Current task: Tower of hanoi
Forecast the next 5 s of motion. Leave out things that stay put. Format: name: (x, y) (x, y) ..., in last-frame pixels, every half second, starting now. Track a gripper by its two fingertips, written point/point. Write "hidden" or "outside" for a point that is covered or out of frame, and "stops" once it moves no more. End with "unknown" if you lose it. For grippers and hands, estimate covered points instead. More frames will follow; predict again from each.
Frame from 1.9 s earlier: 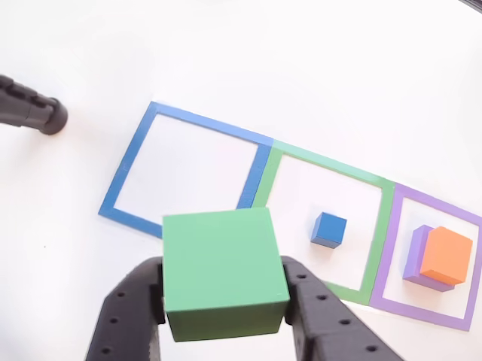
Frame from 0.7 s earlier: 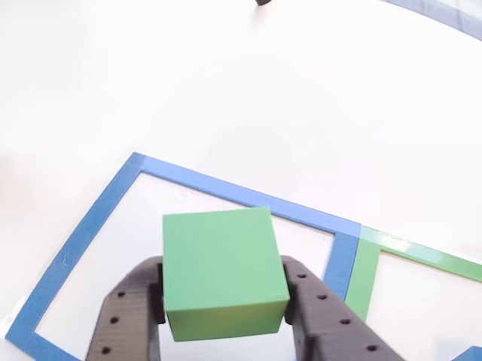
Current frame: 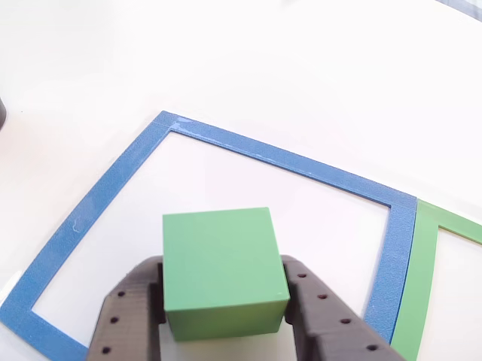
green cube: (224, 275) (220, 290) (167, 324) (77, 208) (55, 198) (16, 253) (0, 302) hidden hidden hidden hidden
small blue cube: hidden hidden hidden (265, 221) (211, 190) (193, 243) (182, 299) (184, 307) (194, 303) (205, 290) (219, 289)
orange cube: hidden hidden hidden (426, 218) (362, 172) (384, 211) (399, 256) (427, 257) (462, 247) (480, 231) (480, 228)
black two-finger gripper: (157, 259)/(286, 258) (104, 262)/(279, 258) (185, 259)/(278, 258) (236, 262)/(278, 258) (216, 262)/(278, 258) (114, 266)/(278, 258) (54, 270)/(278, 258) (49, 272)/(278, 258) (47, 272)/(278, 258) (56, 270)/(278, 258) (135, 261)/(279, 258)

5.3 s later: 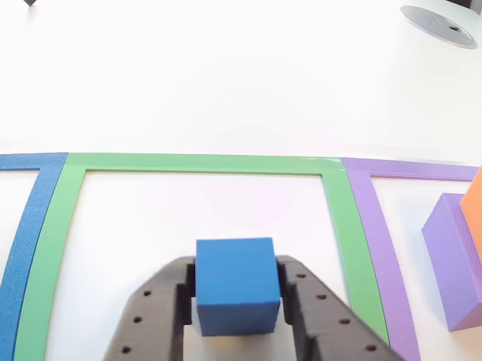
green cube: hidden hidden hidden (126, 238) (202, 217) (227, 272) (228, 348) (237, 336) (241, 329) (227, 325) (195, 288)
small blue cube: (237, 287) (237, 287) (237, 287) (237, 287) (237, 287) (237, 287) (237, 287) (237, 287) (237, 287) (223, 279) (188, 254)
orange cube: (480, 226) (480, 247) (446, 260) (422, 275) (456, 289) hidden hidden hidden hidden hidden hidden
black two-finger gripper: (191, 259)/(282, 258) (191, 259)/(282, 258) (191, 259)/(282, 258) (191, 259)/(282, 258) (191, 259)/(282, 258) (191, 259)/(282, 258) (191, 259)/(282, 258) (191, 259)/(282, 258) (191, 259)/(282, 258) (128, 261)/(279, 258) (164, 261)/(278, 258)

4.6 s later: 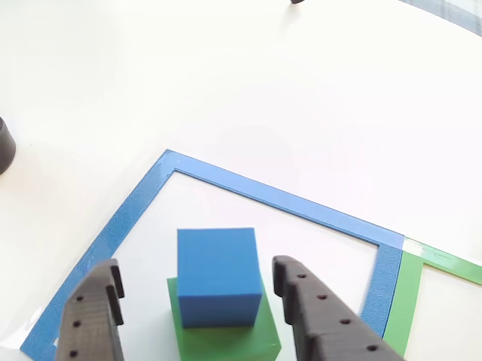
green cube: (224, 323) (187, 279) (142, 235) (60, 189) (23, 226) (0, 275) hidden hidden hidden hidden hidden
small blue cube: (219, 278) (180, 248) (132, 217) (46, 176) (9, 217) hidden hidden hidden hidden hidden hidden
orange cube: hidden hidden (457, 281) (346, 156) (278, 150) (230, 160) (190, 281) (156, 344) (144, 344) (146, 321) (153, 301)
black two-finger gripper: (113, 261)/(278, 258) (177, 261)/(278, 258) (230, 261)/(278, 258) (236, 262)/(278, 258) (236, 262)/(278, 258) (142, 259)/(278, 258) (38, 278)/(278, 258) (1, 287)/(278, 258) (0, 289)/(278, 258) (0, 290)/(278, 258) (8, 288)/(278, 258)

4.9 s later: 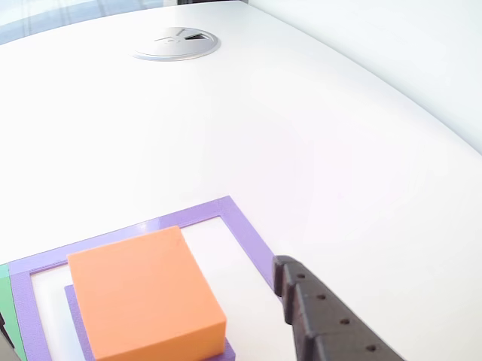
green cube: hidden hidden hidden hidden hidden hidden (56, 192) (88, 175) (51, 179) (0, 250) hidden
small blue cube: hidden hidden hidden hidden hidden hidden (43, 180) (77, 161) (34, 163) hidden hidden
orange cube: (148, 303) (175, 295) (200, 291) (211, 293) (211, 293) (212, 293) (212, 293) (212, 293) (212, 293) (212, 293) (210, 297)
black two-finger gripper: (0, 291)/(278, 258) (39, 277)/(278, 258) (88, 265)/(279, 258) (129, 260)/(279, 258) stops

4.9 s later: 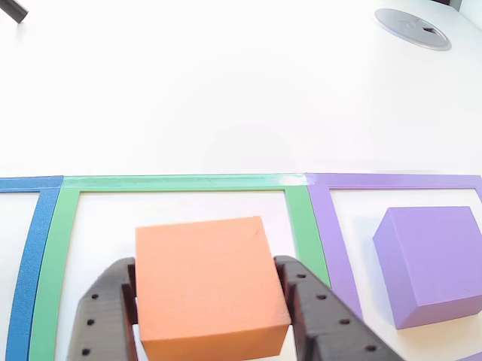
green cube: hidden hidden hidden hidden hidden (140, 128) (176, 115) (197, 119) (192, 169) (177, 246) (163, 323)
small blue cube: hidden hidden hidden hidden hidden (131, 112) (171, 98) (192, 99) (186, 144) (169, 214) (152, 284)
orange cube: (212, 293) (203, 315) (194, 338) (185, 359) (243, 249) (293, 157) (318, 156) (351, 176) hidden hidden hidden
black two-finger gripper: (130, 260)/(279, 258) (136, 260)/(279, 258) (141, 260)/(278, 258) (147, 259)/(278, 258) (197, 261)/(278, 258) (236, 262)/(278, 258) (236, 262)/(278, 258) (213, 260)/(278, 258) (161, 263)/(278, 258) (101, 270)/(278, 258) (41, 278)/(278, 258)

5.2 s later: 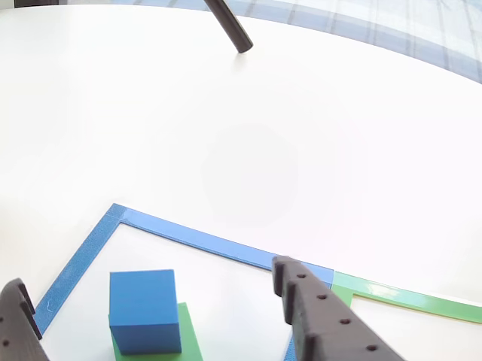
green cube: (157, 353) (196, 347) (216, 341) (230, 334) (232, 334) (213, 326) (162, 308) (106, 250) hidden hidden hidden
small blue cube: (145, 312) (188, 303) (210, 293) (226, 285) (231, 286) (237, 285) stops
orange cube: hidden hidden hidden hidden hidden hidden (359, 346) (257, 252) (185, 243) (126, 261) (65, 298)
black two-finger gripper: (17, 281)/(278, 258) (20, 280)/(278, 258) (47, 273)/(278, 258) (122, 261)/(278, 258) (176, 259)/(279, 258) (191, 259)/(282, 258) stops

